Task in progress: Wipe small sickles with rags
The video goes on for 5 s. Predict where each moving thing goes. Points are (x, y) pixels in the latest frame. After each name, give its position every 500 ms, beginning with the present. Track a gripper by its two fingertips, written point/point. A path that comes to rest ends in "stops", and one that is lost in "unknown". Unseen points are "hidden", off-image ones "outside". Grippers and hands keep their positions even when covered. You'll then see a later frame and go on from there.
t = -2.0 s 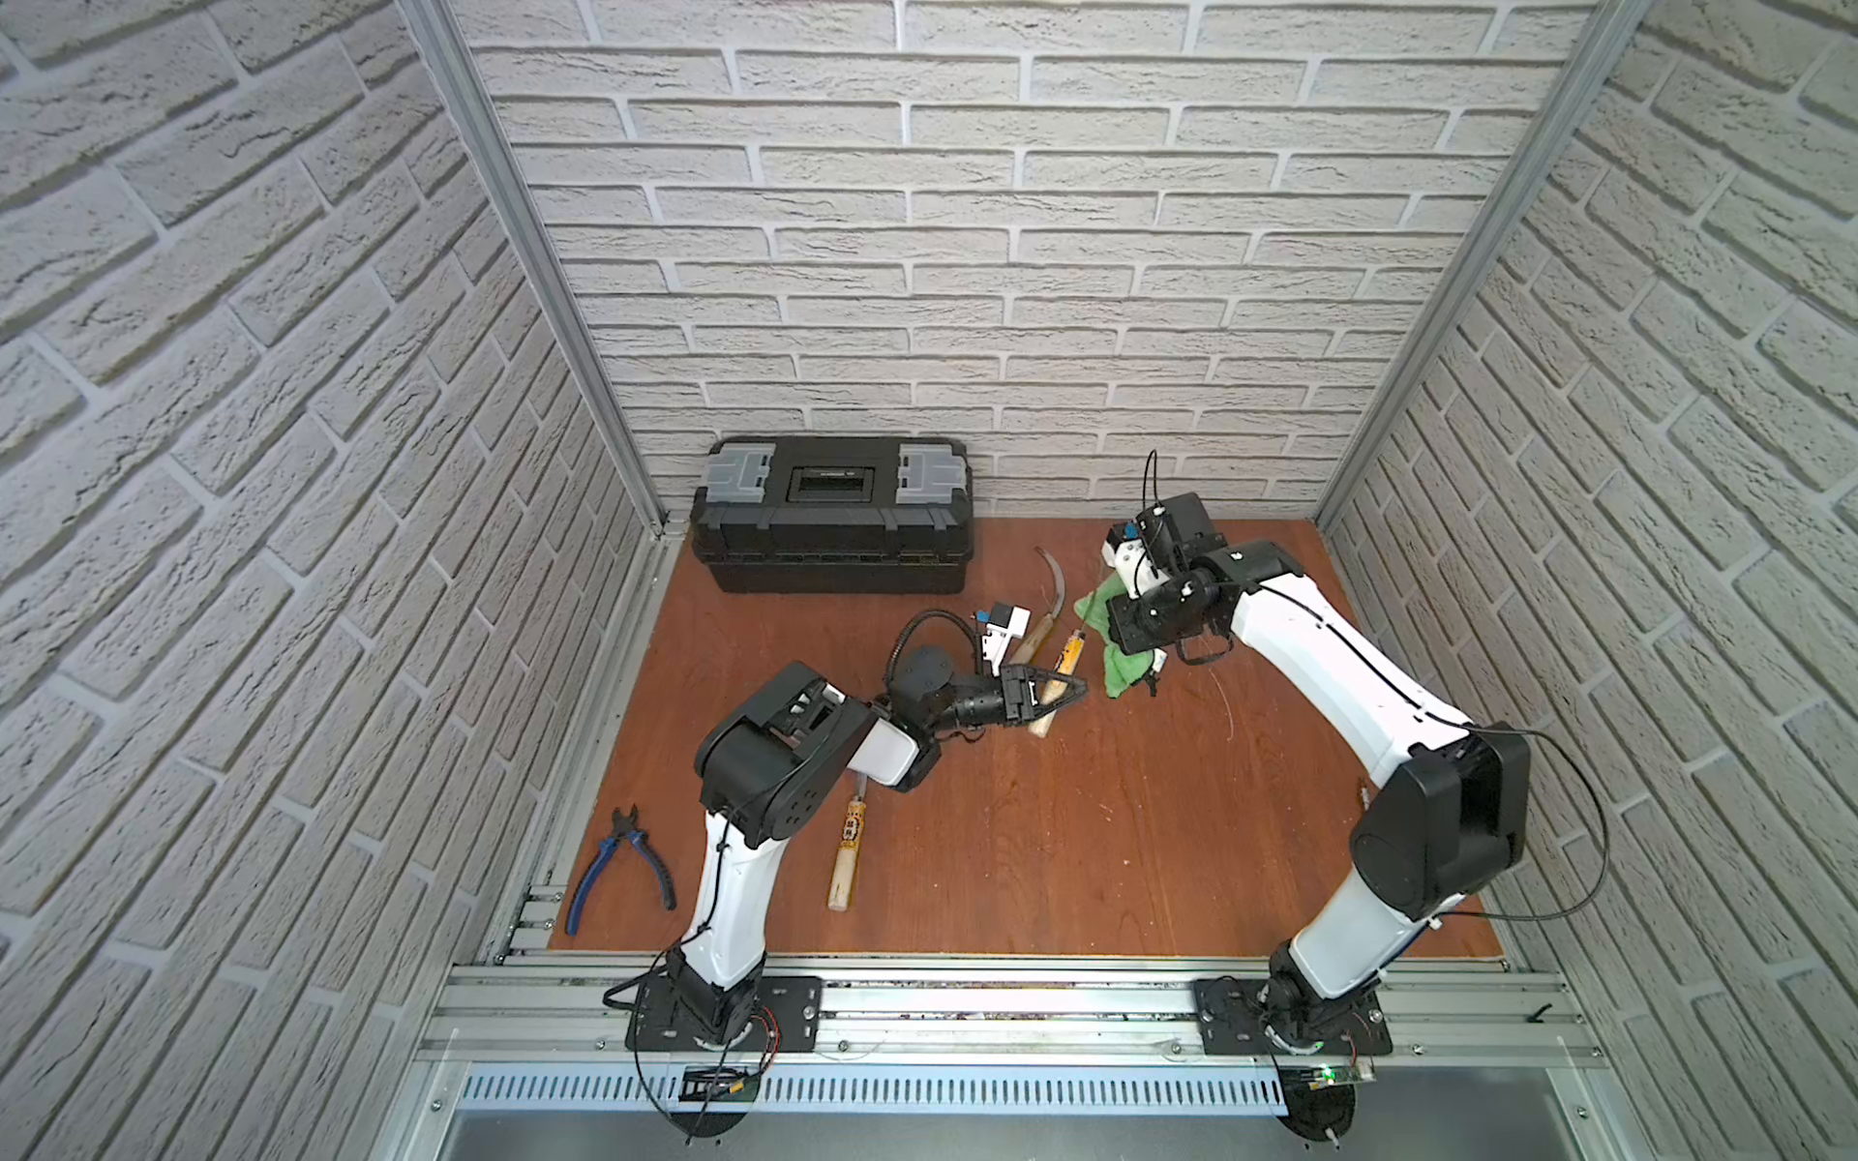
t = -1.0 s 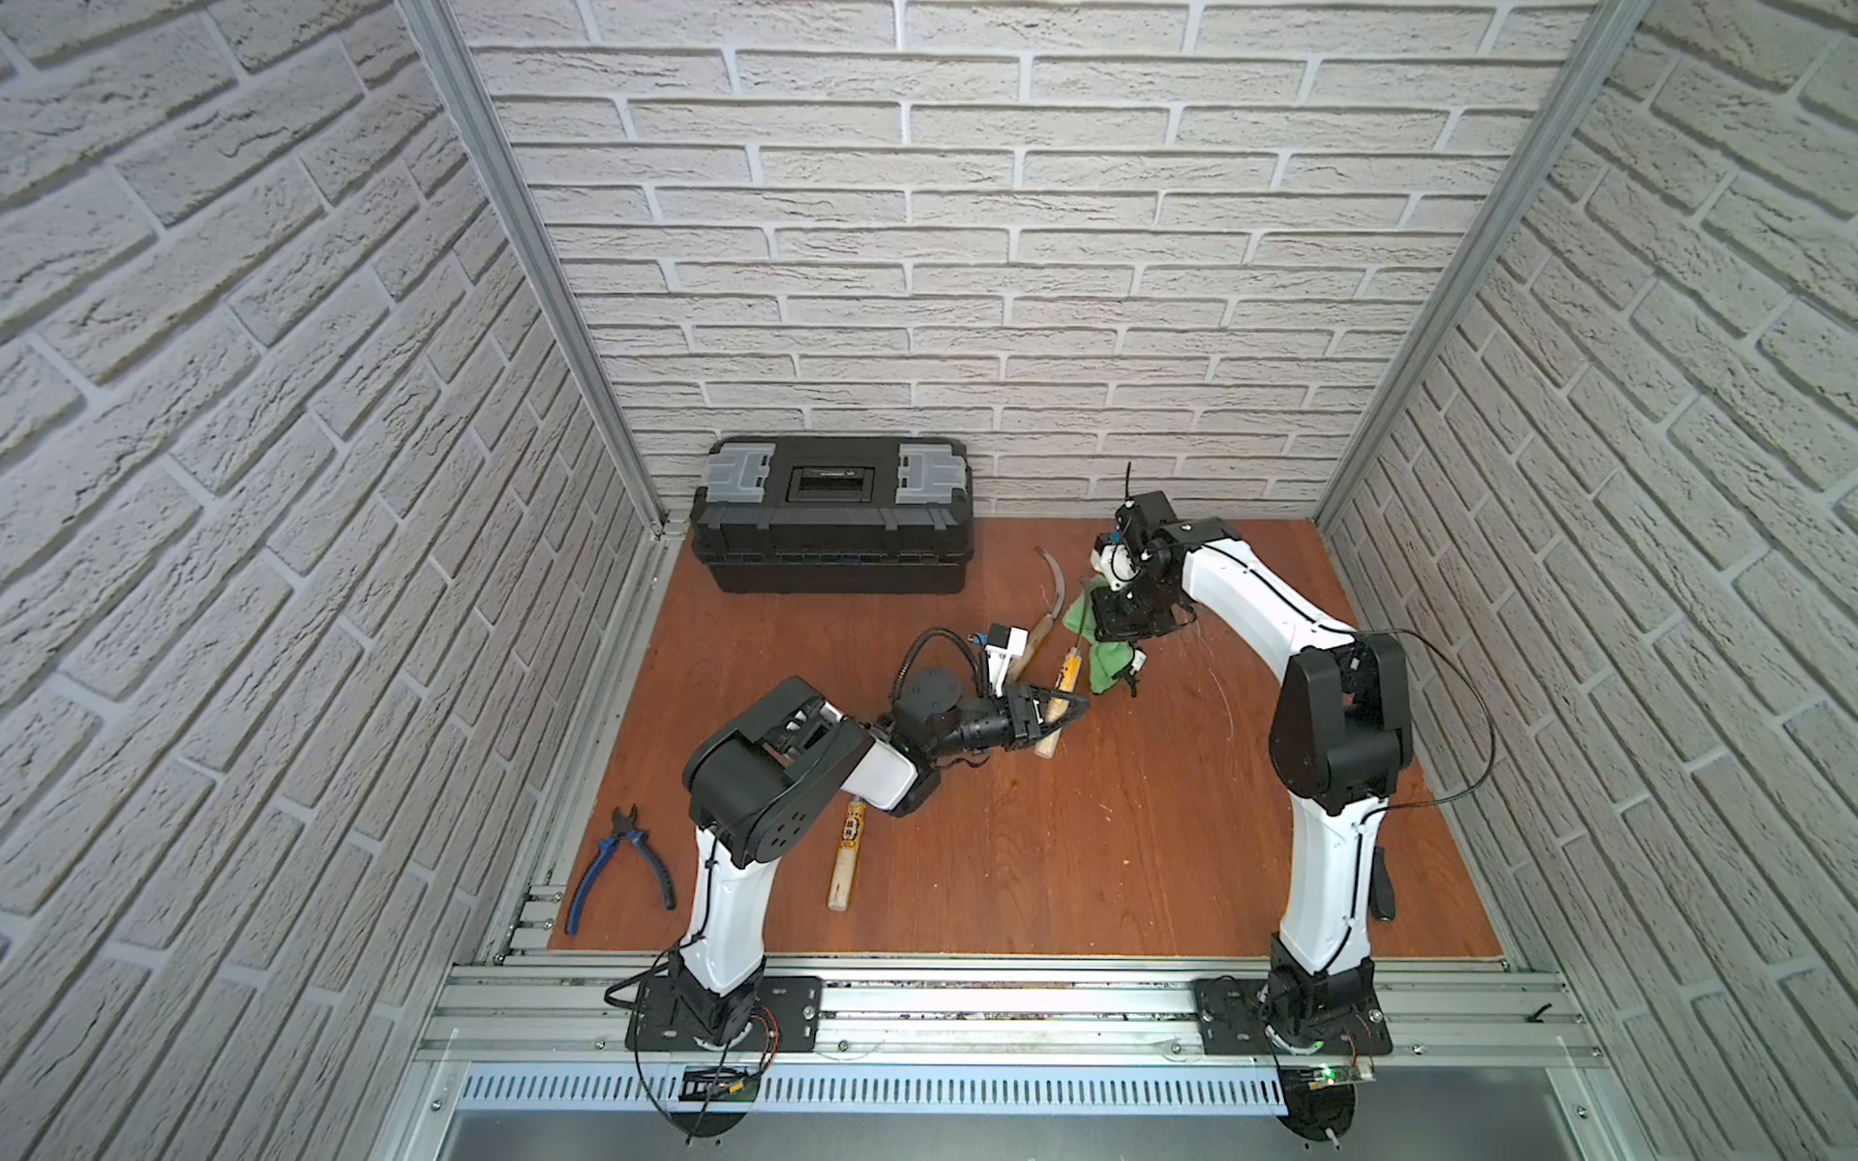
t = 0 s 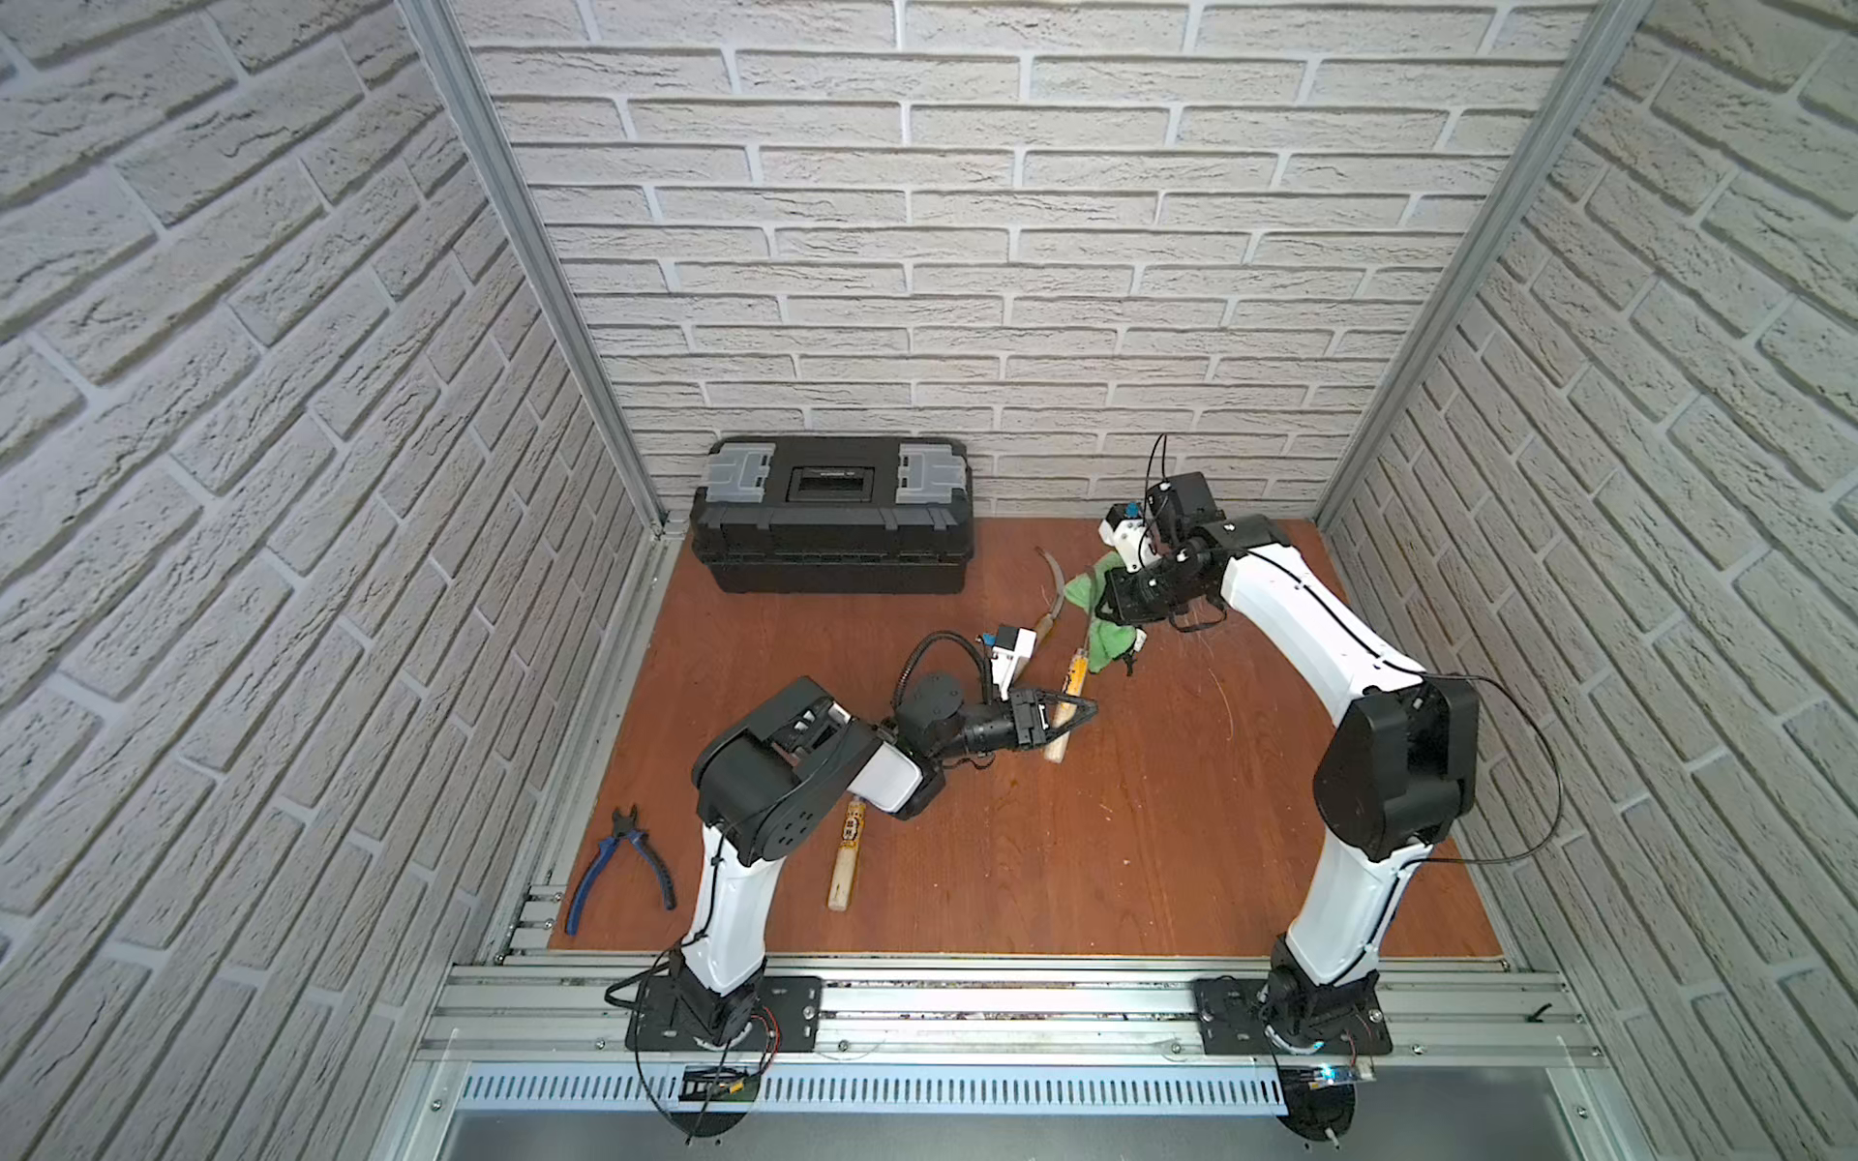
green rag: (1100, 615) (1100, 649) (1105, 643) (1099, 636) (1086, 638) (1084, 632) (1095, 623) (1109, 651) (1125, 681) (1129, 710) (1096, 684)
wooden-handled sickle with orange label: (1074, 682) (1072, 672) (1054, 670) (1051, 677) (1057, 691) (1060, 694) (1066, 690) (1071, 682) (1066, 662) (1039, 634) (1050, 670)
robot's left gripper: (1090, 710)/(1094, 708) (1084, 696)/(1087, 694) (1076, 703)/(1079, 699) (1068, 707)/(1072, 703) (1074, 724)/(1078, 720) (1075, 725)/(1080, 721) (1080, 719)/(1084, 716) (1075, 700)/(1078, 697) (1080, 703)/(1085, 703) (1043, 676)/(1050, 675) (1045, 711)/(1057, 716)
robot's right gripper: (1098, 613)/(1107, 612) (1089, 648)/(1099, 645) (1113, 653)/(1123, 651) (1093, 634)/(1103, 633) (1083, 635)/(1091, 635) (1080, 627)/(1089, 627) (1089, 622)/(1098, 621) (1085, 651)/(1095, 647) (1122, 674)/(1132, 671) (1136, 711)/(1147, 708) (1096, 670)/(1106, 667)

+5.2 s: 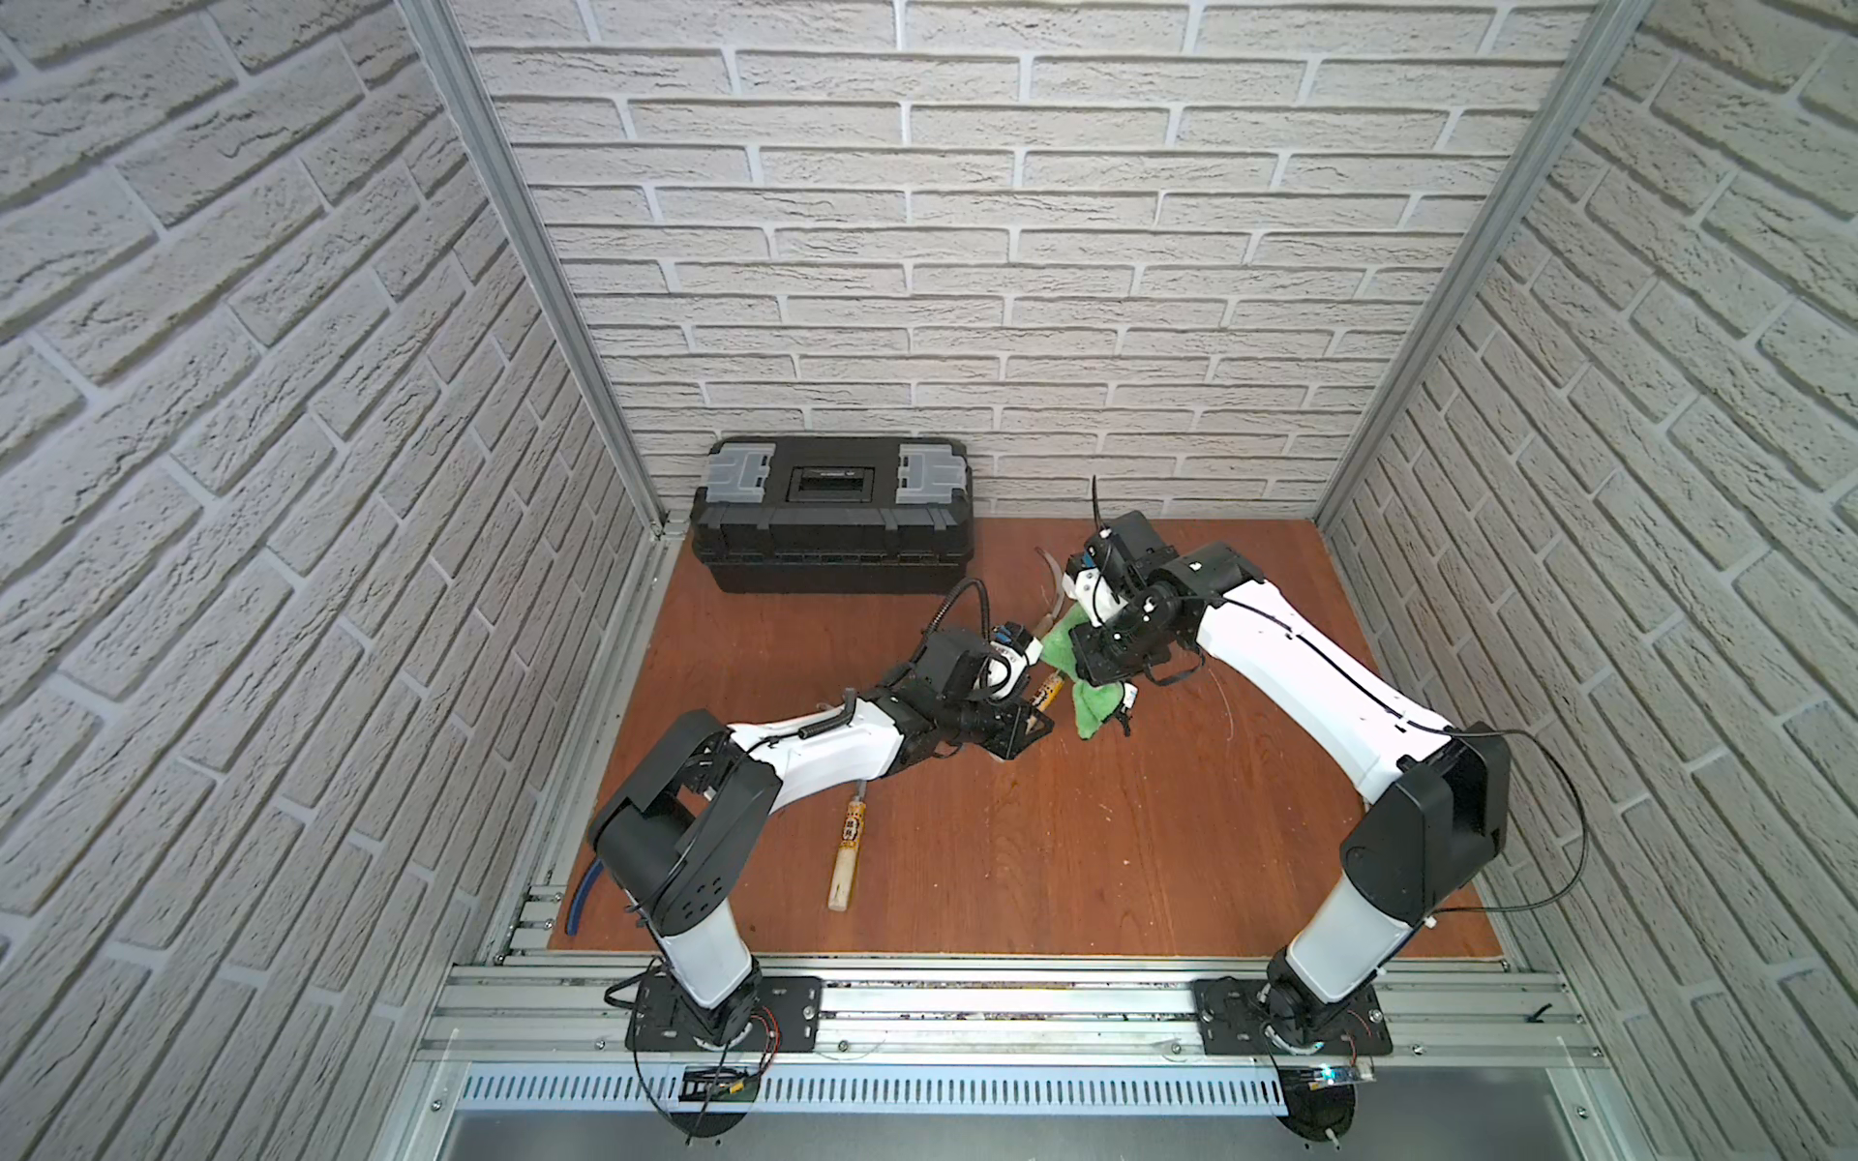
green rag: (1083, 673) (1077, 688) (1080, 650) (1100, 633) (1121, 615) (1070, 682) (1043, 698) (1025, 685) (1034, 644) (1036, 586) (1095, 604)
wooden-handled sickle with orange label: (1054, 685) (1042, 705) (1039, 729) (1035, 717) (1031, 705) (1021, 698) (1011, 697) (999, 697) (1007, 711) (1039, 734) (1036, 720)
robot's left gripper: (1040, 722)/(1053, 728) (1026, 744)/(1040, 751) (1015, 773)/(1029, 781) (1015, 765)/(1028, 775) (993, 765)/(1007, 774) (992, 738)/(1007, 747) (986, 737)/(1001, 746) (974, 743)/(989, 753) (972, 766)/(987, 777) (991, 788)/(1004, 801) (989, 778)/(1004, 790)
robot's right gripper: (1082, 672)/(1093, 669) (1074, 686)/(1084, 683) (1079, 654)/(1089, 652) (1083, 622)/(1093, 621) (1121, 618)/(1131, 616) (1065, 701)/(1075, 699) (1034, 701)/(1043, 701) (1025, 681)/(1034, 682) (1030, 647)/(1040, 647) (1040, 591)/(1049, 591) (1093, 608)/(1101, 608)

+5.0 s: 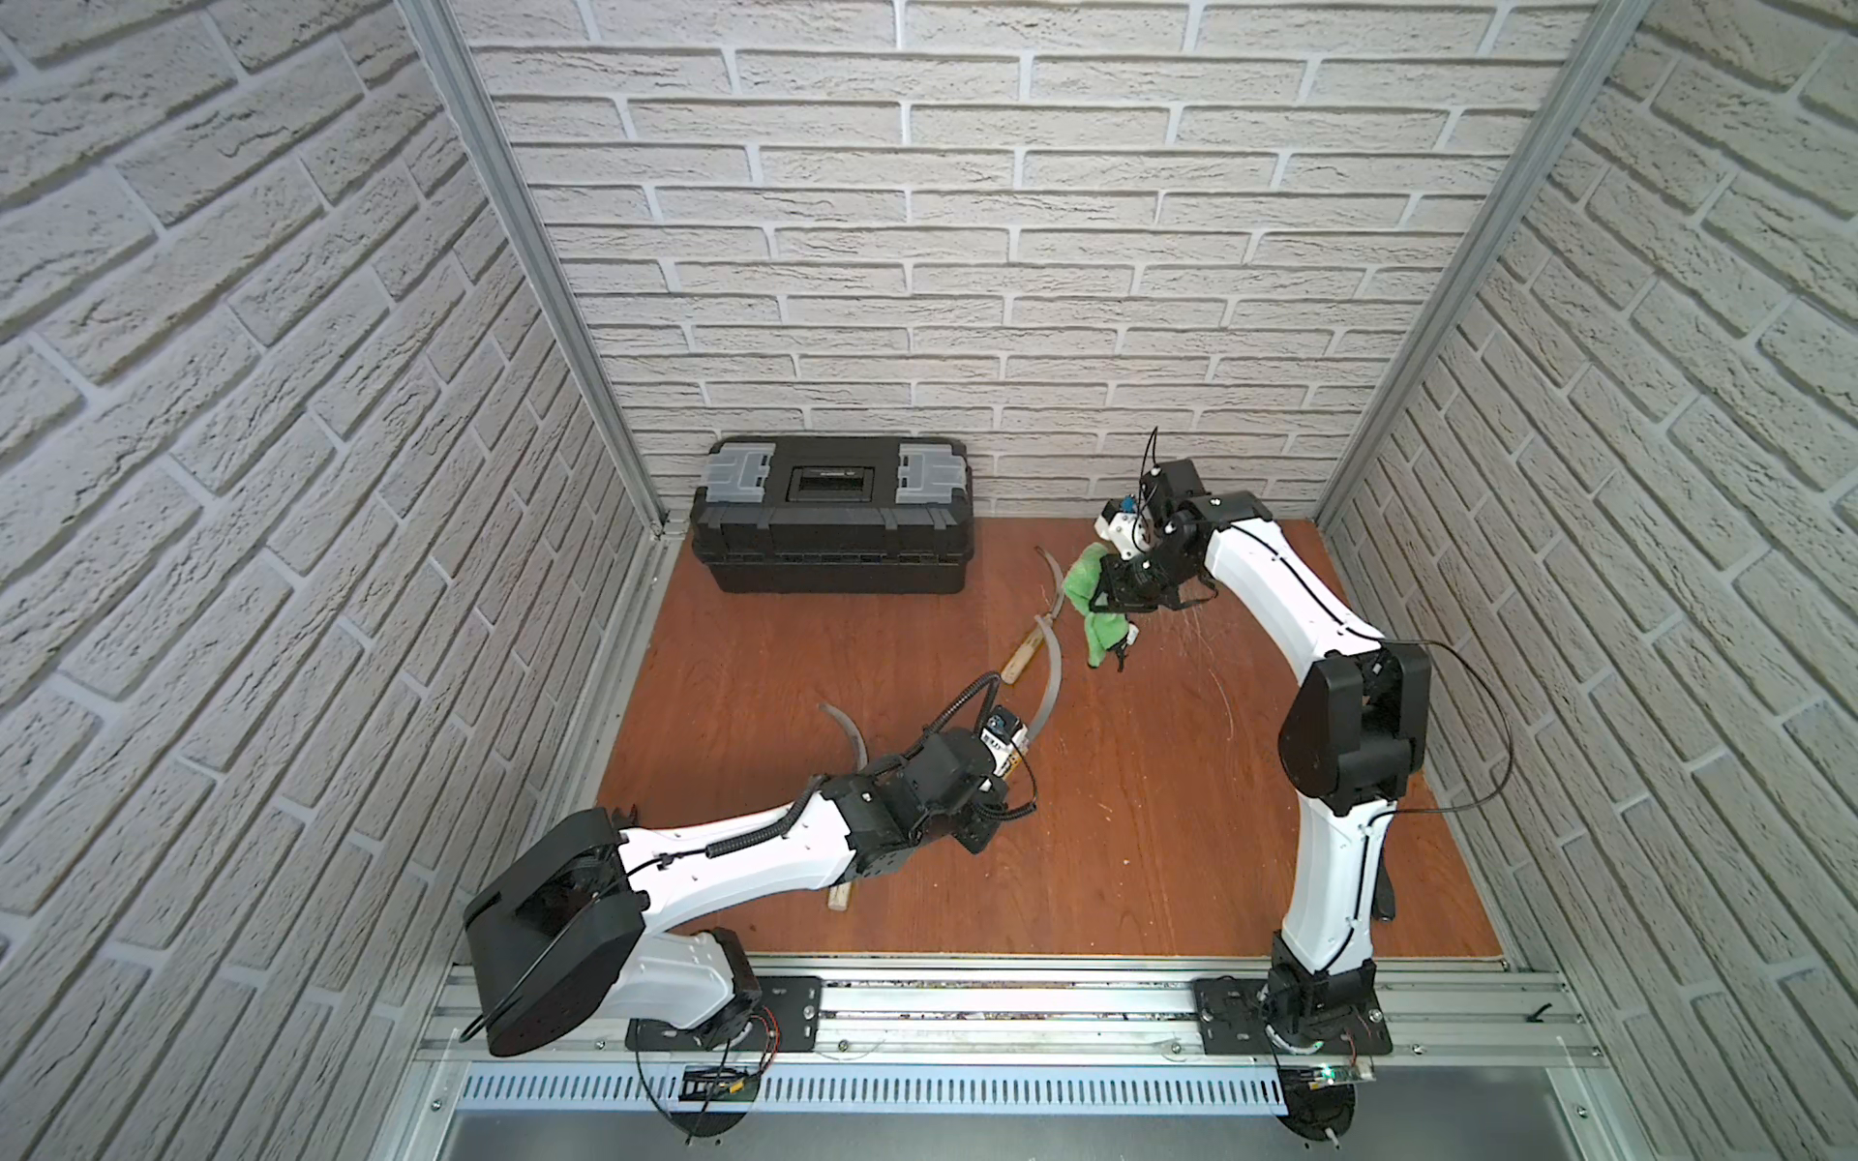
green rag: (1095, 604) (1065, 633) (1064, 625) (1063, 618) (1060, 611) (1062, 621) (1058, 638) (1056, 661) (1065, 682) (1052, 646) (1039, 611)
wooden-handled sickle with orange label: (1036, 720) (1048, 714) (1054, 717) (1060, 720) (1055, 711) (1047, 694) (1040, 681) (1035, 659) (1039, 639) (1034, 653) (1029, 668)
robot's left gripper: (989, 778)/(1004, 790) (1005, 769)/(1020, 780) (1002, 775)/(1017, 786) (1016, 778)/(1030, 790) (1012, 766)/(1027, 778) (1004, 747)/(1018, 758) (1007, 747)/(1021, 758) (1003, 723)/(1017, 732) (1012, 698)/(1026, 706) (1010, 720)/(1024, 729) (1004, 734)/(1019, 743)
robot's right gripper: (1093, 608)/(1101, 608) (1058, 641)/(1066, 641) (1058, 634)/(1065, 635) (1058, 627)/(1066, 627) (1057, 620)/(1064, 620) (1057, 631)/(1064, 631) (1052, 640)/(1060, 639) (1045, 671)/(1051, 668) (1050, 683)/(1058, 680) (1035, 622)/(1042, 620) (1030, 609)/(1037, 607)

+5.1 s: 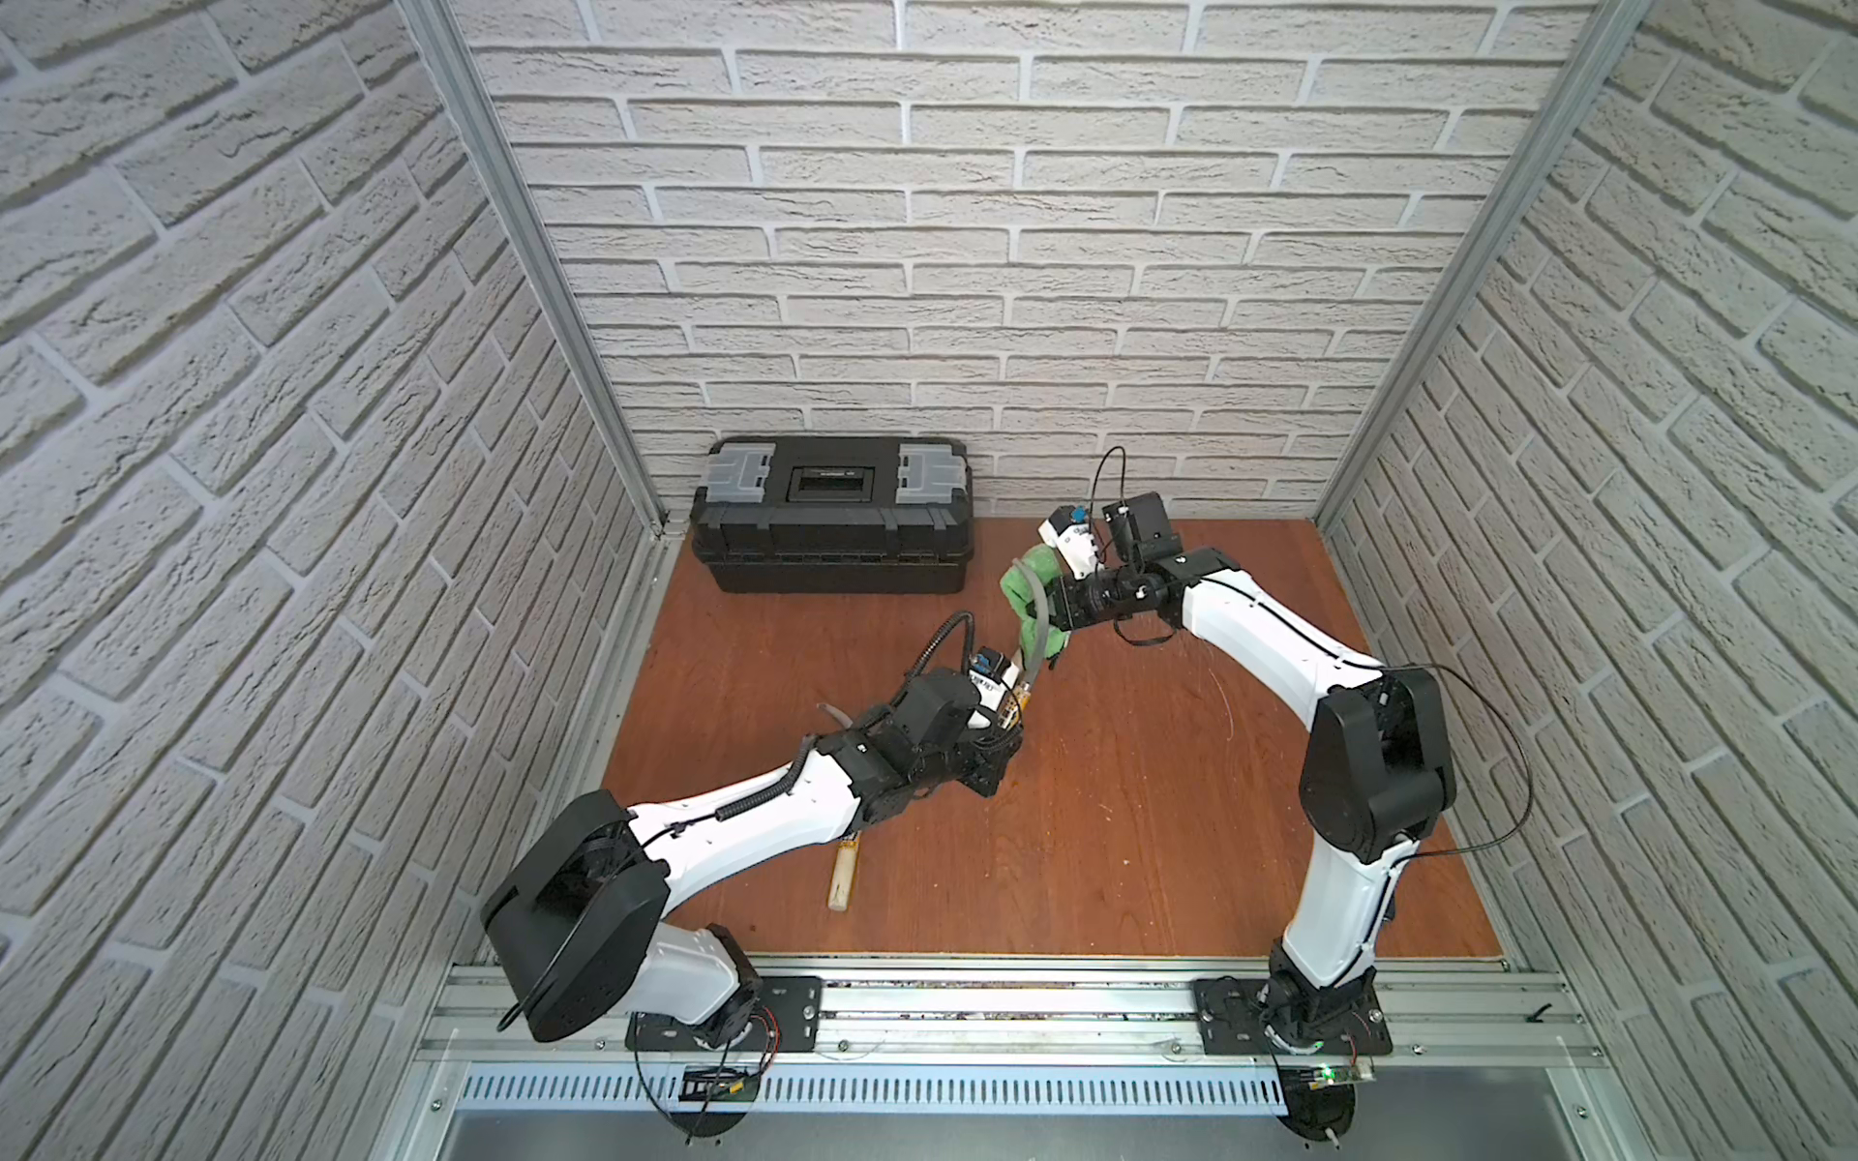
green rag: (1036, 604) (1049, 633) (1061, 662) (1078, 700) (1134, 719) (1178, 722) (1187, 725) (1187, 728) (1187, 729) (1183, 733) (1174, 741)
wooden-handled sickle with orange label: (1028, 670) (1033, 659) (1039, 648) (1034, 613) (1061, 622) (1093, 650) stops
robot's left gripper: (1004, 735)/(1019, 743) (1005, 735)/(1020, 743) (1007, 724)/(1020, 732) (1016, 681)/(1030, 688) (1038, 676)/(1052, 683) (1078, 708)/(1091, 716) (1085, 714)/(1099, 721) (1088, 681)/(1102, 687) (1083, 660)/(1103, 667) (1094, 608)/(1118, 617) (973, 732)/(1000, 744)
robot's right gripper: (1029, 611)/(1037, 609) (1036, 621)/(1043, 619) (1046, 654)/(1053, 651) (1067, 707)/(1075, 704) (1133, 725)/(1143, 725) (1178, 723)/(1189, 724) (1188, 723)/(1198, 724) (1184, 732)/(1194, 733) (1182, 733)/(1193, 735) (1179, 735)/(1189, 737) (1169, 745)/(1179, 746)

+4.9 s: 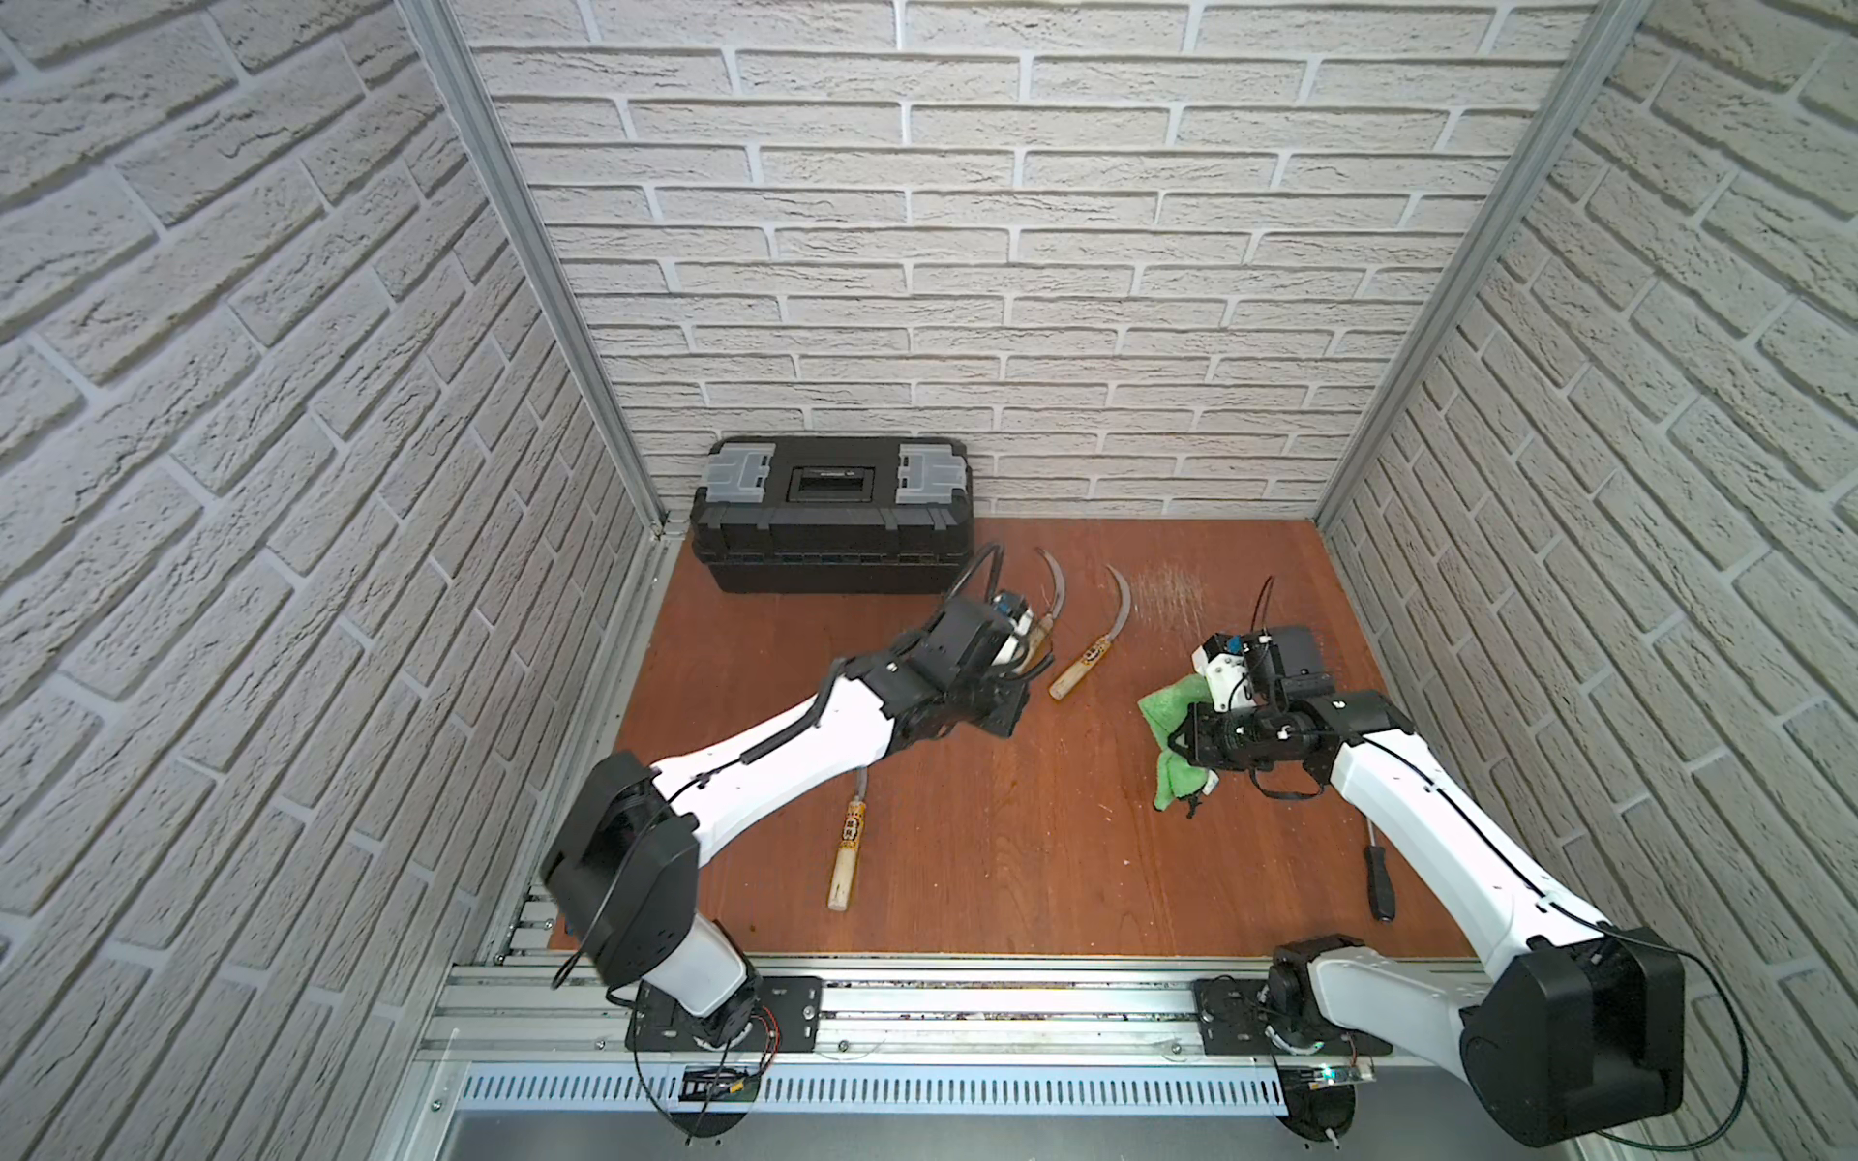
green rag: (1176, 740) (1163, 748) (1147, 751) (1141, 738) (1148, 718) (1178, 716) (1187, 724) (1182, 734) (1166, 748) (1138, 760) (1124, 772)
pale wooden-handled sickle with printed label: (851, 816) (851, 816) (851, 816) (881, 798) (957, 755) (1078, 765) (1108, 759) (1117, 755) (1109, 759) (1096, 763) (1092, 762)
robot's left gripper: (1003, 688)/(1029, 700) (900, 819)/(930, 830) (831, 864)/(865, 867) (834, 881)/(853, 881) (896, 824)/(915, 829) (1022, 817)/(1035, 832) (1049, 796)/(1060, 809) (1060, 784)/(1073, 801) (1042, 794)/(1059, 812) stops
robot's right gripper: (1171, 743)/(1181, 744) (1159, 750)/(1168, 751) (1142, 758)/(1152, 759) (1129, 746)/(1139, 746) (1137, 714)/(1147, 714) (1175, 721)/(1186, 721) (1185, 726)/(1196, 726) (1182, 738)/(1194, 738) (1165, 749)/(1176, 750) (1133, 754)/(1144, 754) (1112, 762)/(1122, 762)

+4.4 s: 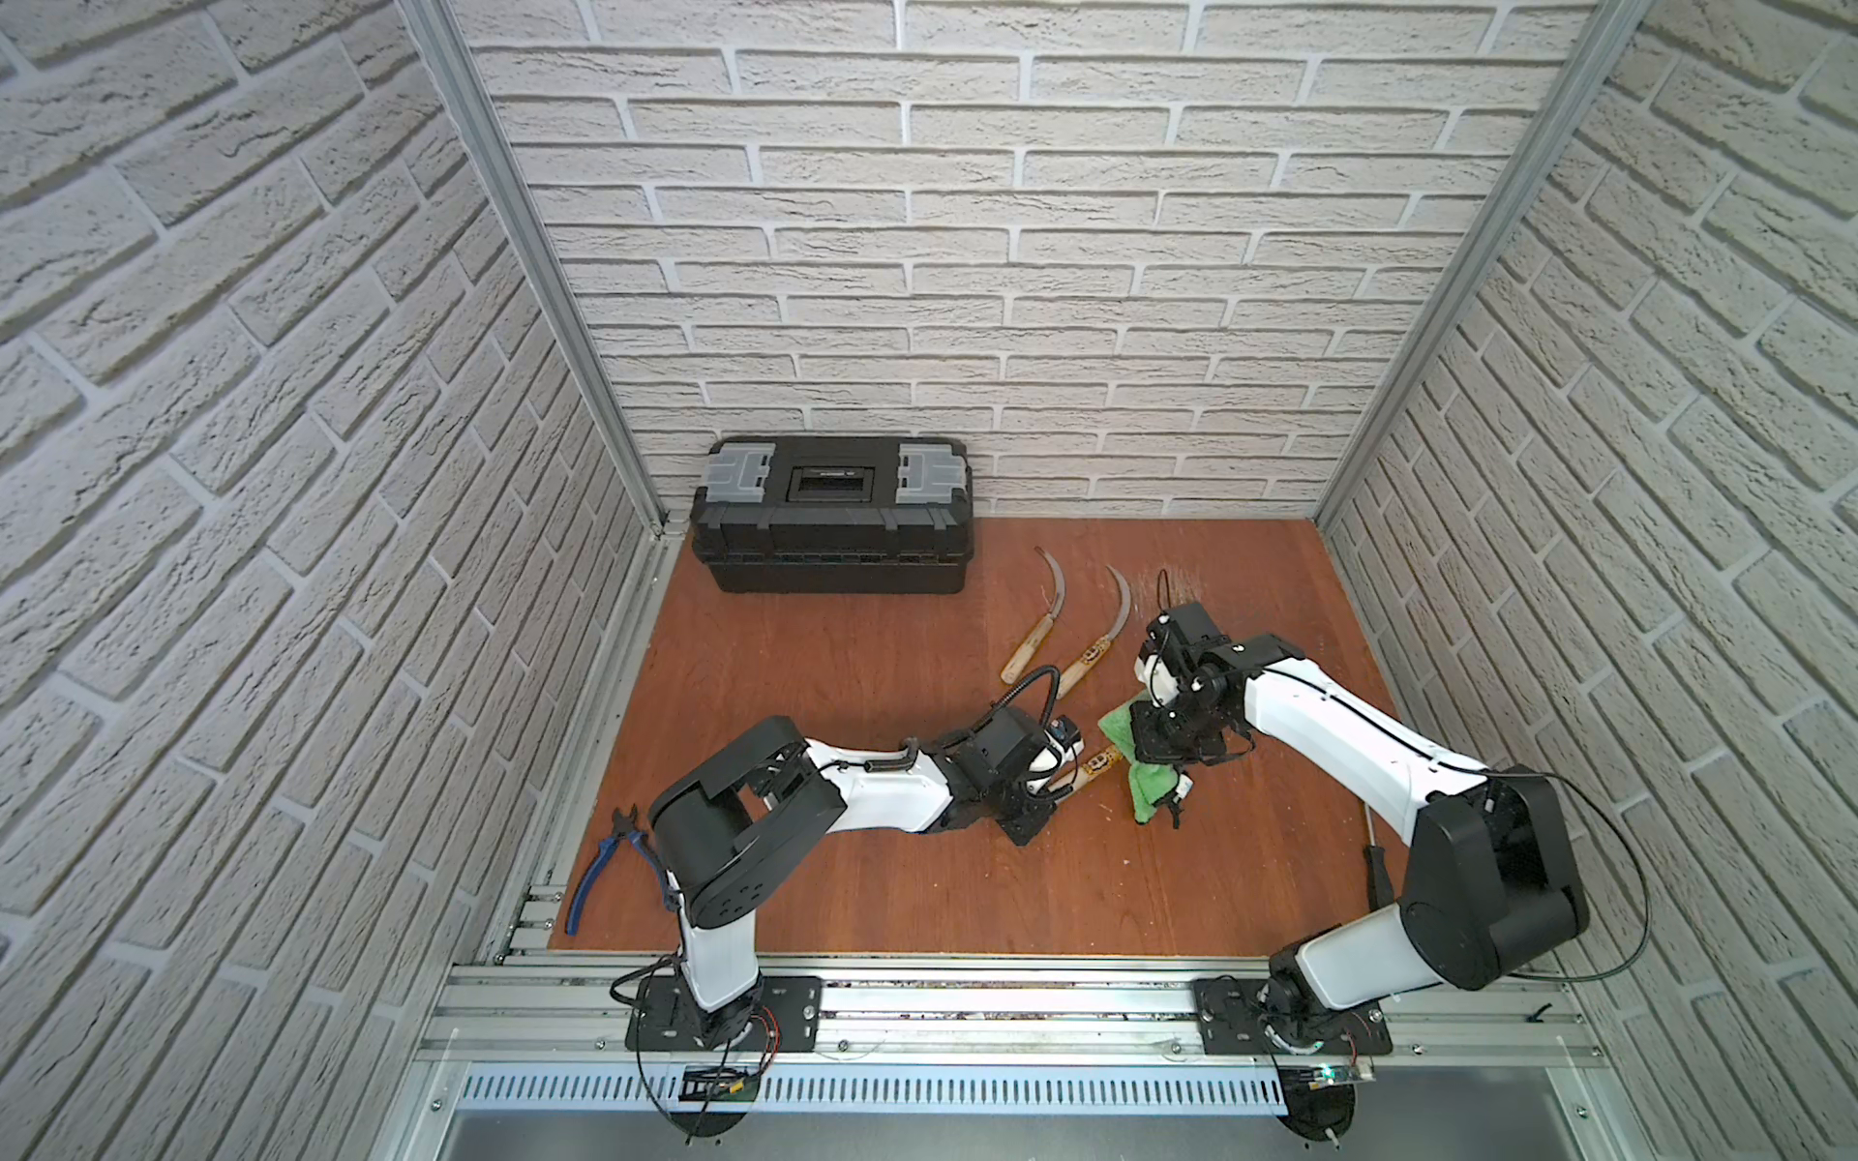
green rag: (1141, 758) (1126, 770) (1112, 782) (1106, 780) (1106, 770) (1106, 760) (1091, 779) (1080, 778) (1118, 752) (1095, 792) (1088, 799)
robot's right gripper: (1139, 757)/(1150, 757) (1113, 762)/(1123, 762) (1103, 770)/(1114, 769) (1072, 785)/(1082, 786) (1070, 780)/(1080, 782) (1101, 759)/(1111, 760) (1074, 785)/(1084, 787) (1074, 773)/(1083, 775) (1122, 748)/(1132, 749) (1090, 790)/(1101, 790) (1075, 796)/(1084, 798)

